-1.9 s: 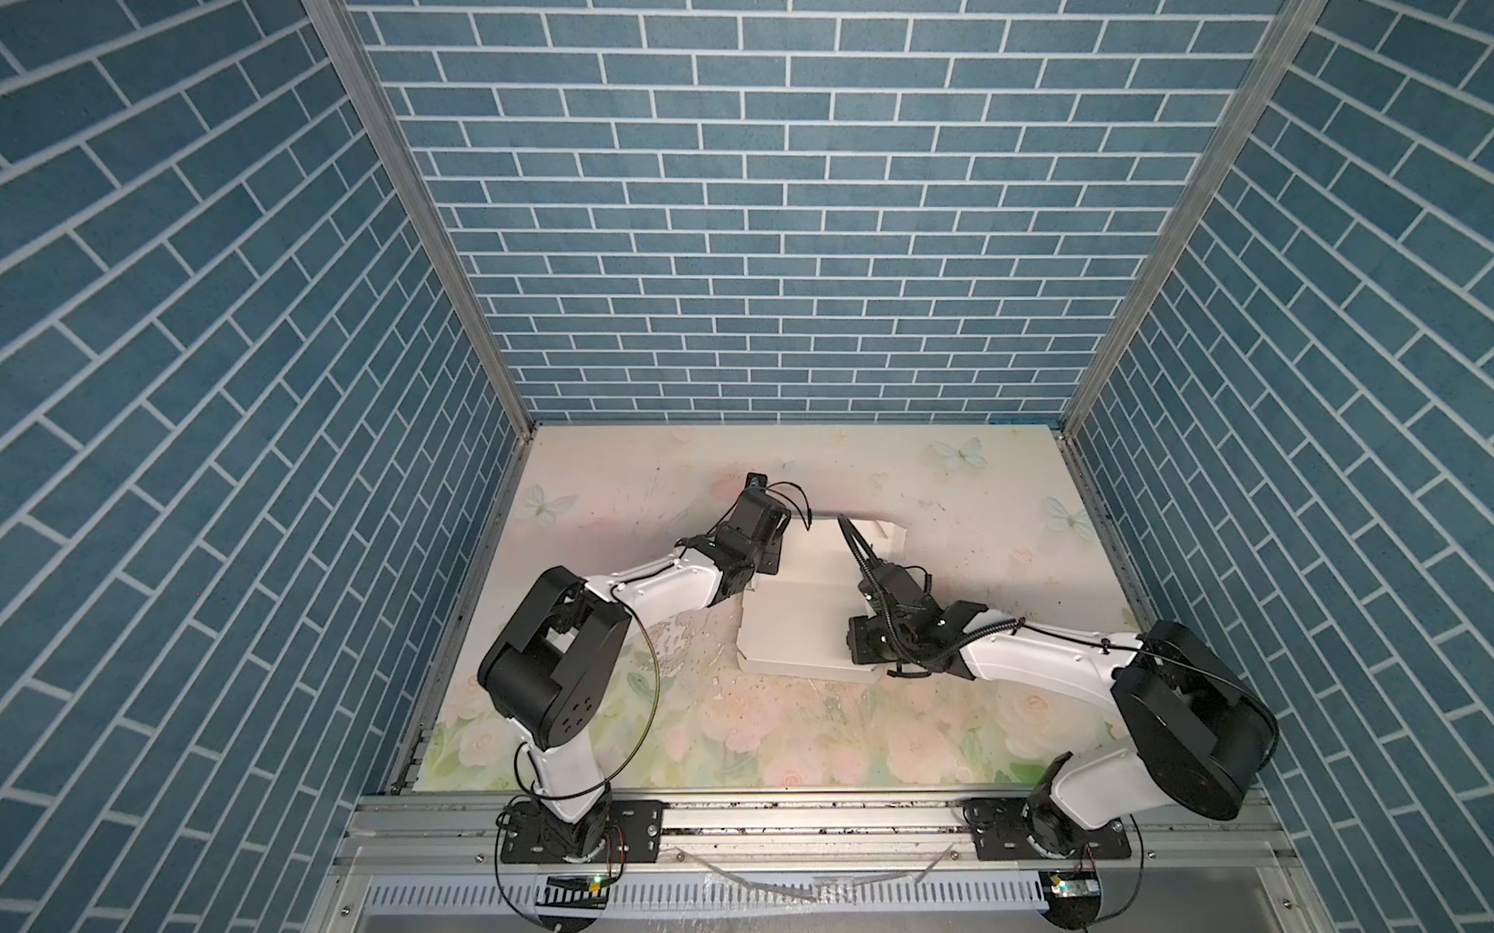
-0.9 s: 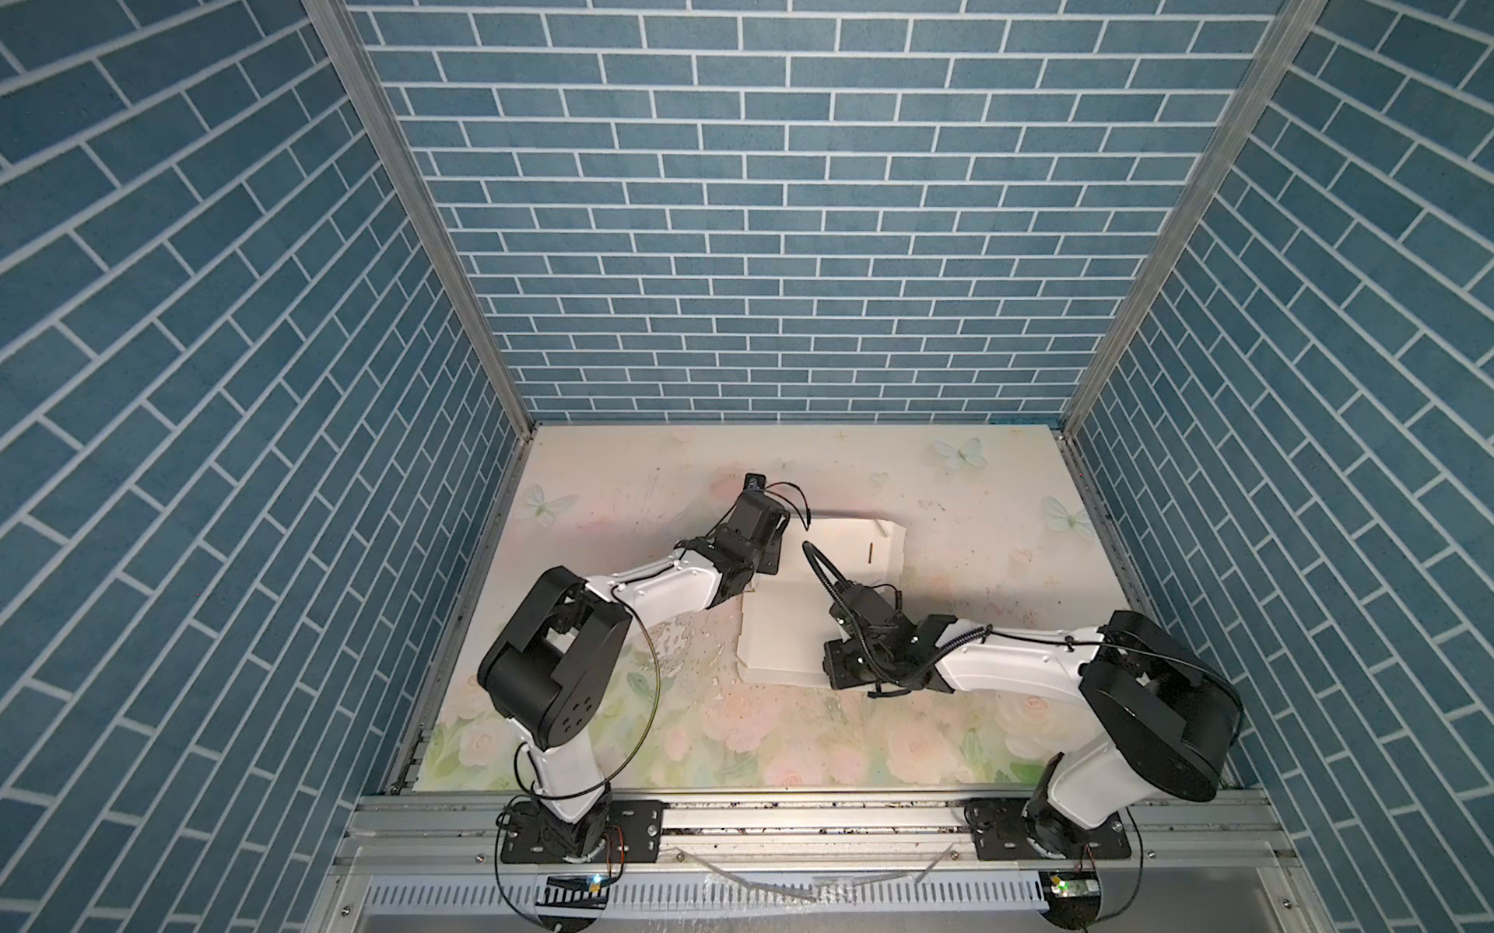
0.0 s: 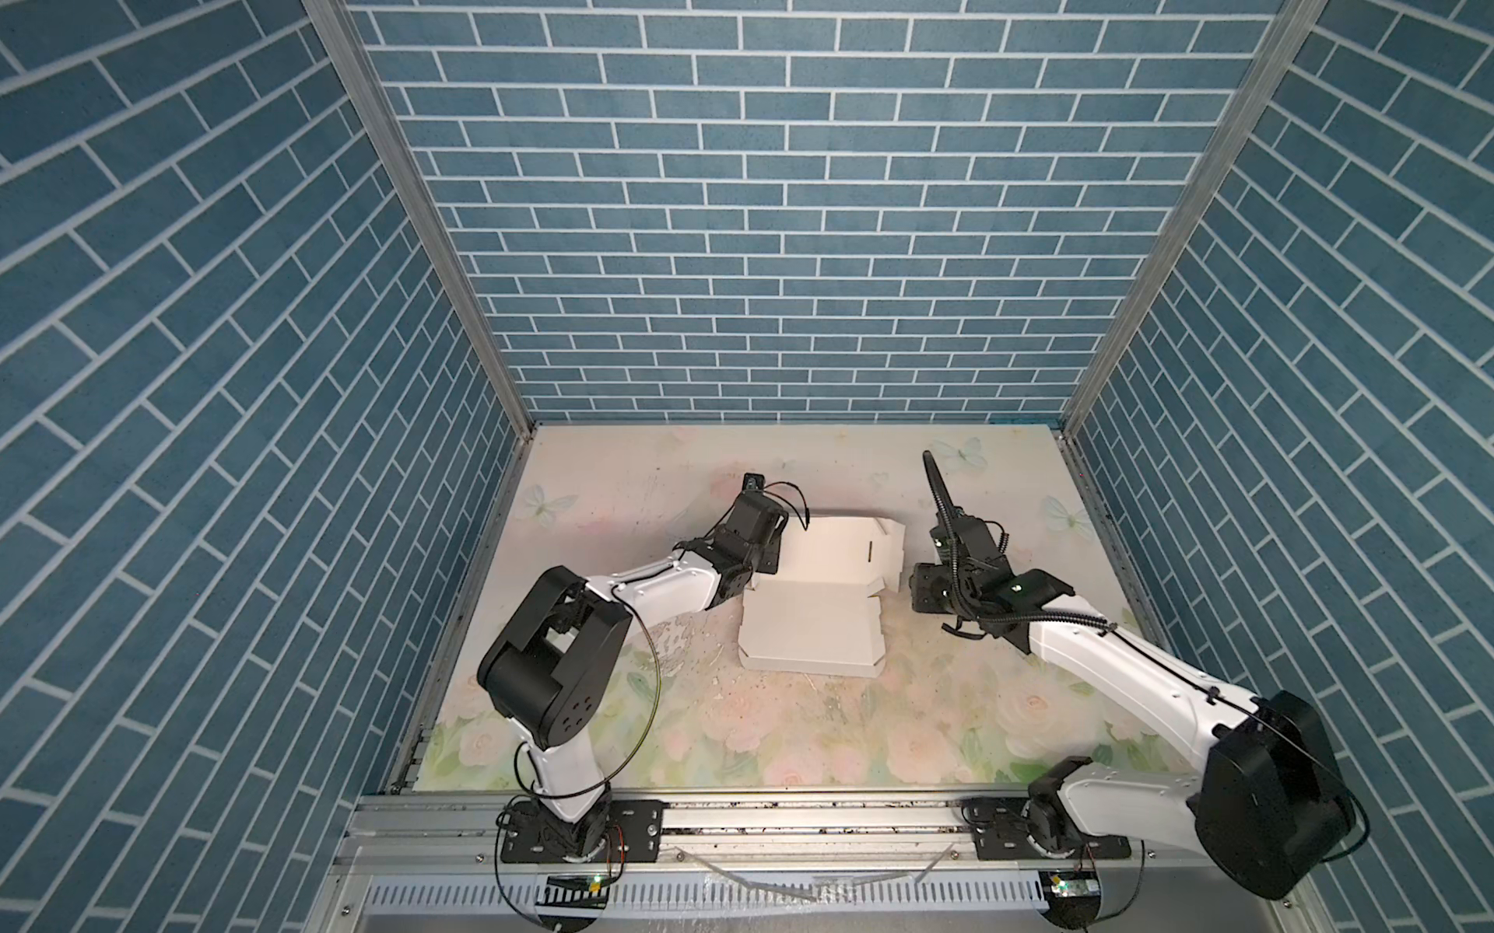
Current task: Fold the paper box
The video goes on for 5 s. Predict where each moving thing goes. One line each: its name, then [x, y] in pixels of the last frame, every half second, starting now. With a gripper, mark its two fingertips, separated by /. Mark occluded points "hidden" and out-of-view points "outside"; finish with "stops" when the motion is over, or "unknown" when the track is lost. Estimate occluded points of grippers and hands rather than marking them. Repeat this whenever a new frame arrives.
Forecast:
robot's right gripper: [911, 582]/[933, 583] [897, 566]/[918, 567] [885, 569]/[900, 568] [878, 561]/[882, 561] [869, 564]/[871, 563] [865, 581]/[867, 580] [862, 589]/[864, 588] [860, 609]/[869, 606] [866, 604]/[890, 598] [916, 592]/[942, 590] [883, 599]/[903, 592]

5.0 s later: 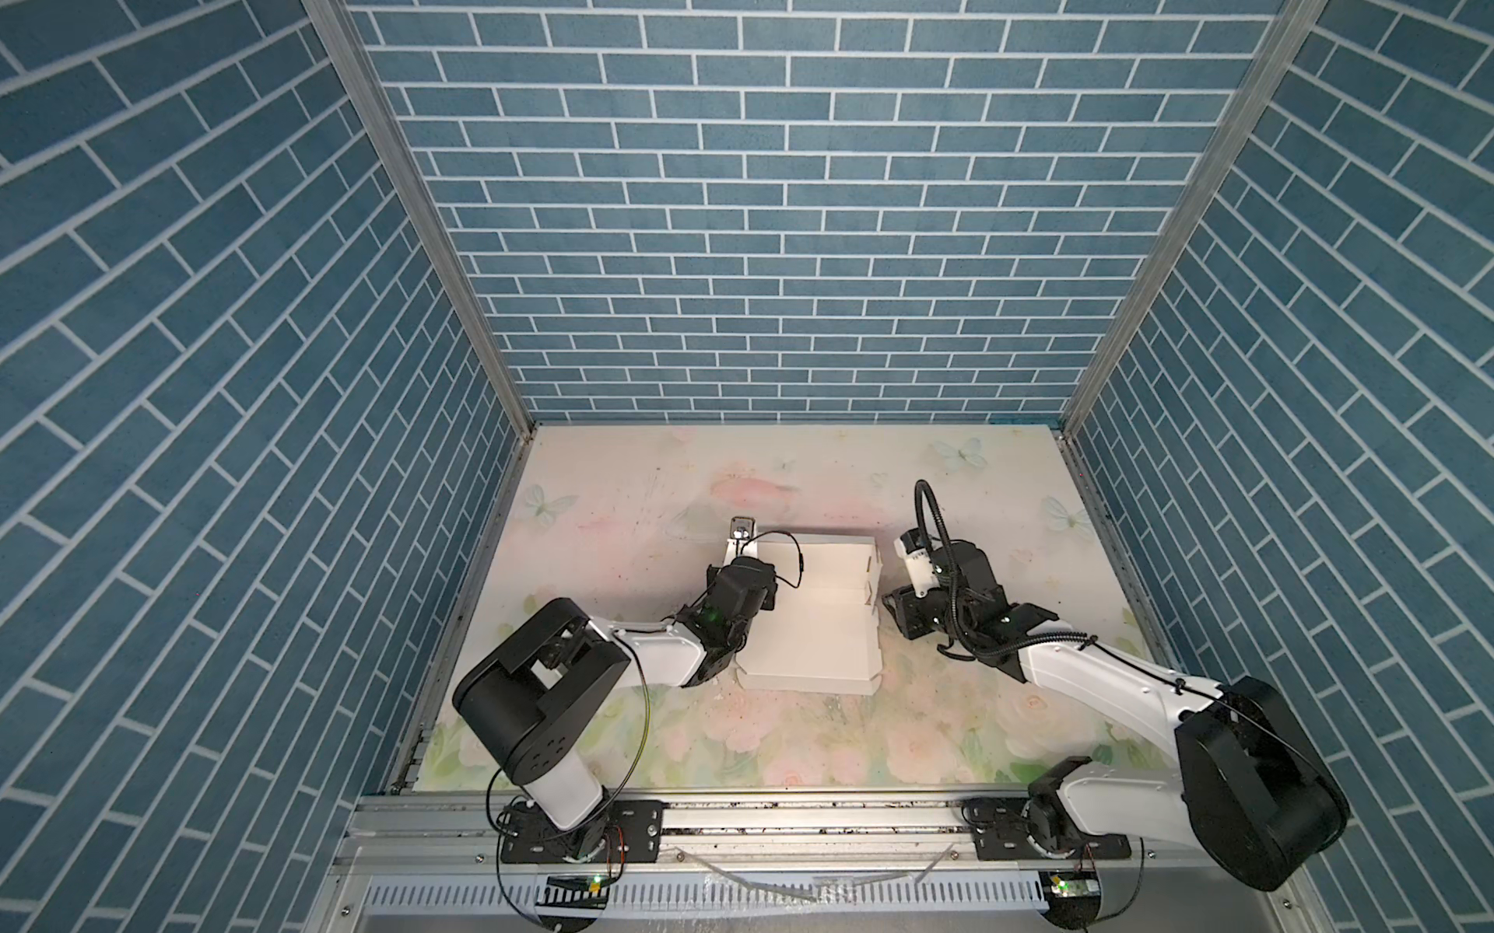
white paper box: [810, 613] [815, 618] [815, 618] [815, 618] [818, 613] [826, 604] [830, 599] stops
robot's right gripper: [883, 599]/[903, 592] [872, 581]/[888, 574] [896, 580]/[915, 572] [876, 595]/[893, 588] [867, 582]/[881, 576] [866, 567]/[876, 563] [862, 560]/[875, 555] [866, 555]/[879, 550] [867, 550]/[883, 543] [868, 548]/[885, 541] [876, 557]/[894, 550]

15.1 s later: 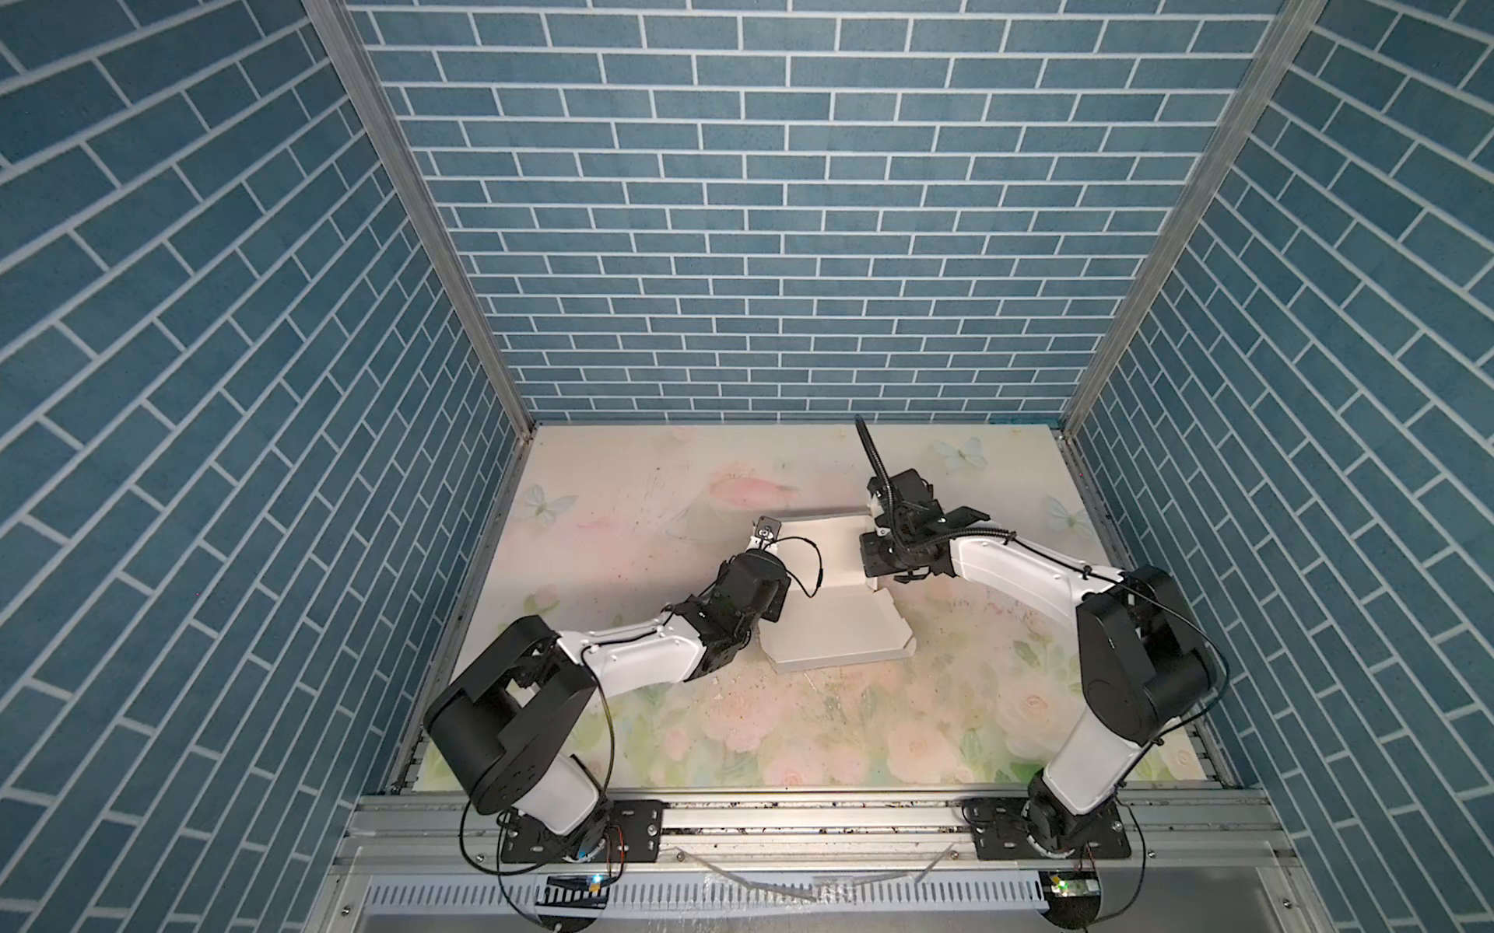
white paper box: [829, 588] [823, 589] [817, 589] [813, 591] [815, 595] [815, 595] [815, 595] [818, 594] [829, 590] [840, 585] [859, 588]
robot's left gripper: [753, 560]/[777, 568] [742, 531]/[774, 539] [721, 507]/[756, 513] [700, 517]/[736, 520] [694, 535]/[729, 539] [685, 565]/[696, 564] [723, 634]/[724, 634] [748, 621]/[749, 621] [747, 606]/[748, 606] [754, 581]/[754, 581] [782, 538]/[783, 538]
robot's right gripper: [870, 556]/[871, 556] [871, 576]/[872, 576] [865, 591]/[867, 591] [867, 595]/[873, 595] [872, 579]/[890, 581] [904, 521]/[910, 523] [875, 526]/[877, 526] [863, 547]/[864, 547] [872, 570]/[873, 570] [877, 593]/[877, 593] [854, 599]/[855, 599]

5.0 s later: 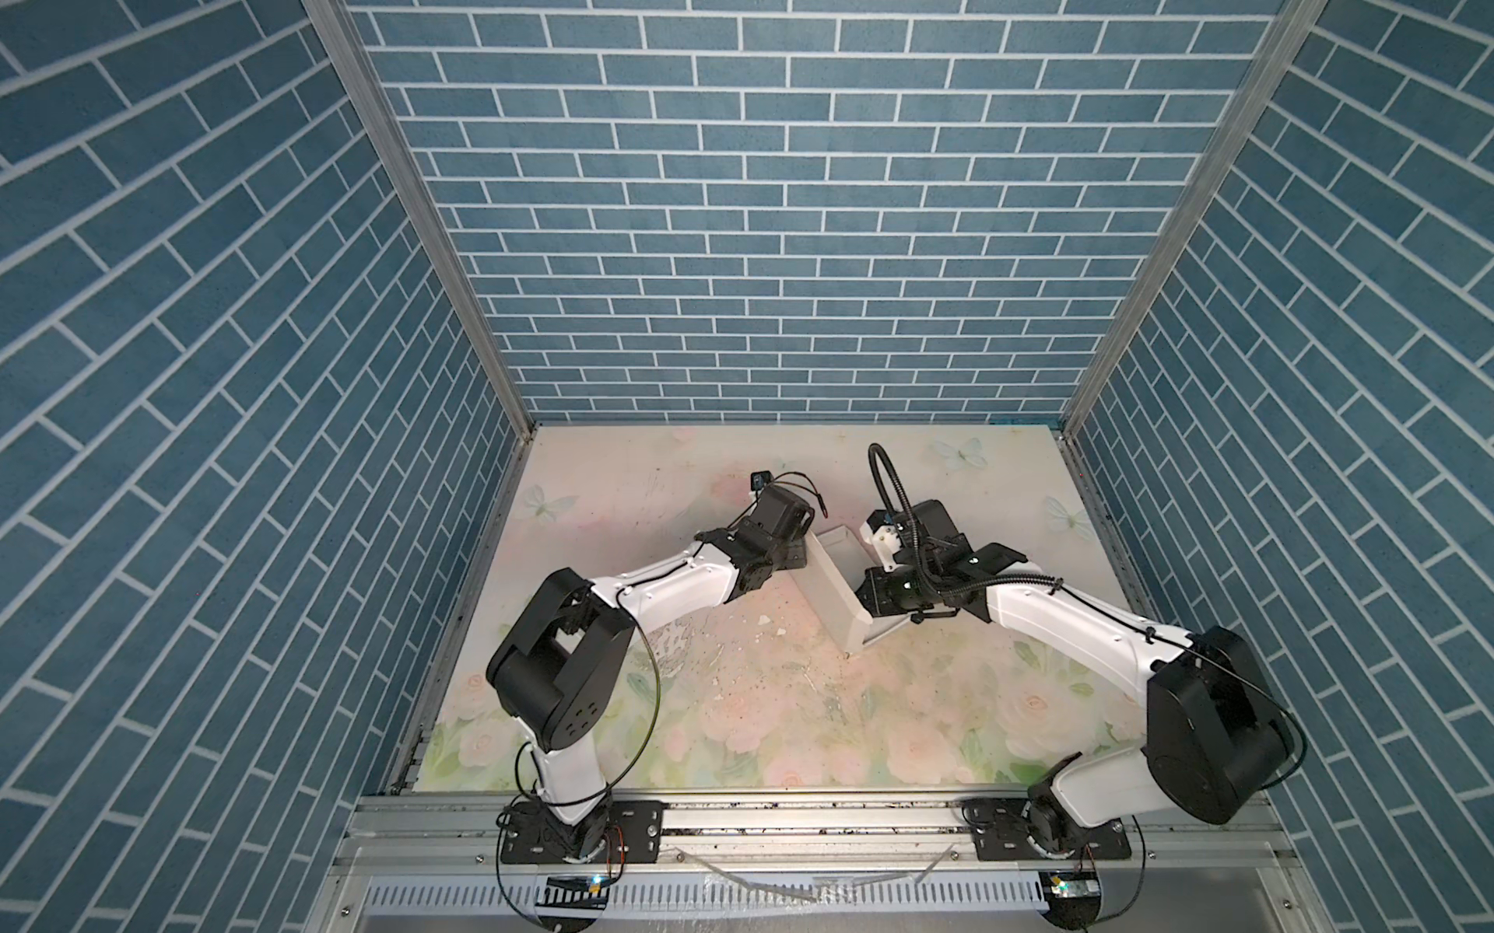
white paper box: [859, 588] [862, 579] [845, 574] [833, 571] stops
robot's left gripper: [782, 538]/[783, 538] [800, 508]/[801, 507] [814, 490]/[815, 490] [786, 483]/[804, 483] [781, 460]/[817, 467] [808, 517]/[831, 532] [806, 518]/[813, 524] [814, 508]/[816, 511] [817, 515]/[821, 522] [813, 538]/[818, 545] [822, 529]/[823, 530]
robot's right gripper: [854, 599]/[855, 599] [827, 591]/[828, 591] [809, 561]/[809, 561] [833, 550]/[835, 550] [891, 550]/[895, 551] [902, 552]/[906, 552] [907, 552]/[911, 553] [910, 560]/[915, 561] [913, 563]/[921, 563] [906, 572]/[916, 572] [915, 559]/[925, 559]

